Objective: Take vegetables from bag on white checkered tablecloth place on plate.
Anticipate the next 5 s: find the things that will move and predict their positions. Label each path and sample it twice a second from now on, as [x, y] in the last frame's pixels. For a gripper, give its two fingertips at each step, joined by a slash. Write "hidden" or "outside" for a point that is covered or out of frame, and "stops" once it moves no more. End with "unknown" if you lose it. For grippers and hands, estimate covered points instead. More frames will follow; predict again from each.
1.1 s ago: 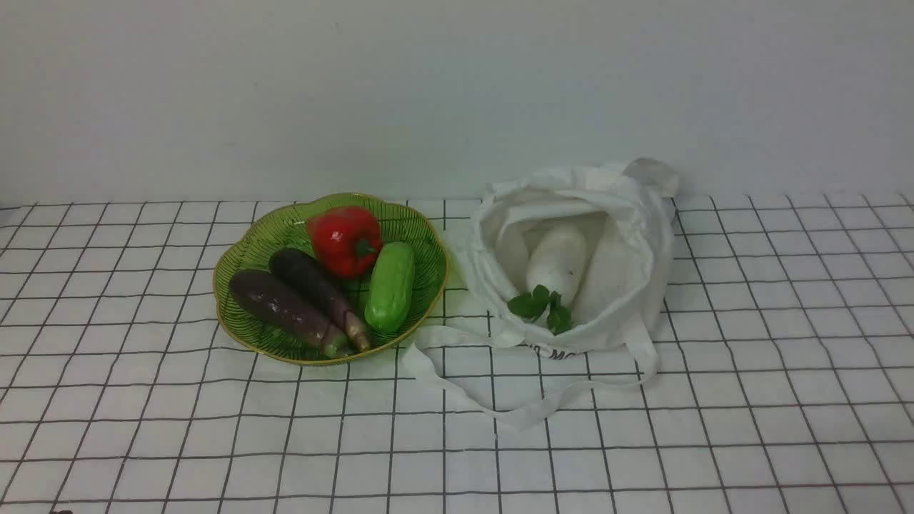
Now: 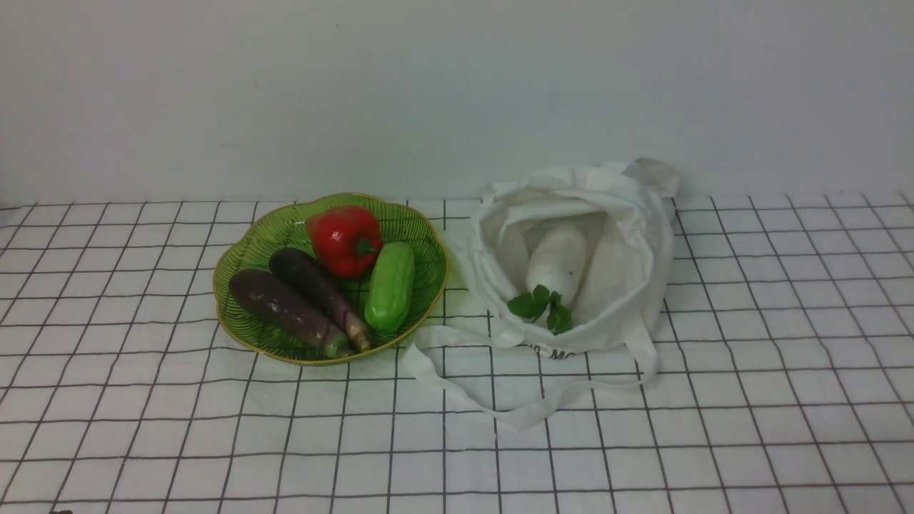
white radish with green leaves: [554, 271] [554, 271] [554, 271] [554, 271] [554, 271] [554, 271] [554, 271] [561, 270] [541, 260] [441, 241] [344, 246]
robot's right gripper: outside outside outside outside [842, 415]/[842, 415] [586, 309]/[588, 309] [558, 250]/[594, 252] [534, 289]/[587, 298] [573, 272]/[620, 275] [393, 263]/[438, 254] [326, 277]/[387, 256]

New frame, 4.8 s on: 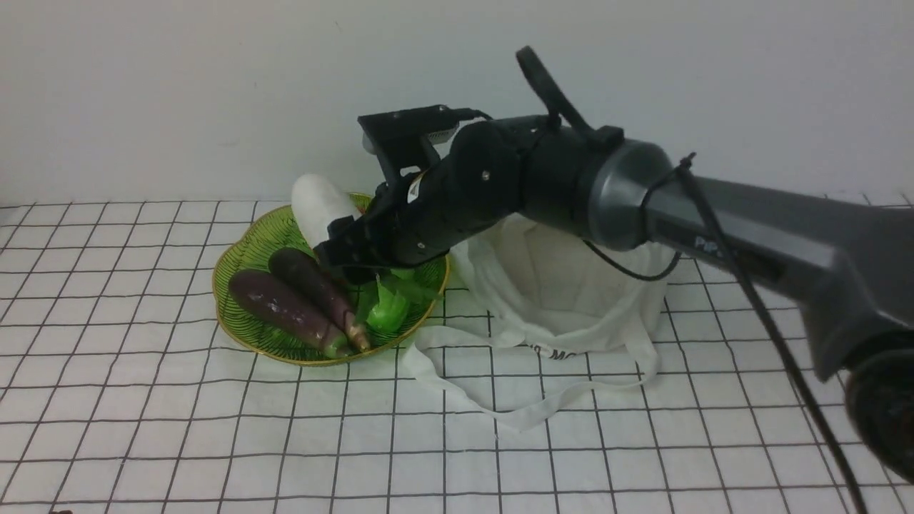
white radish with green leaves: [343, 237] [348, 265] [352, 293] [354, 304] stops
robot's right gripper: [332, 267]/[379, 252] [341, 223]/[403, 199] outside [784, 308]/[784, 308] [773, 437]/[773, 437] [811, 458]/[811, 458] outside outside stops

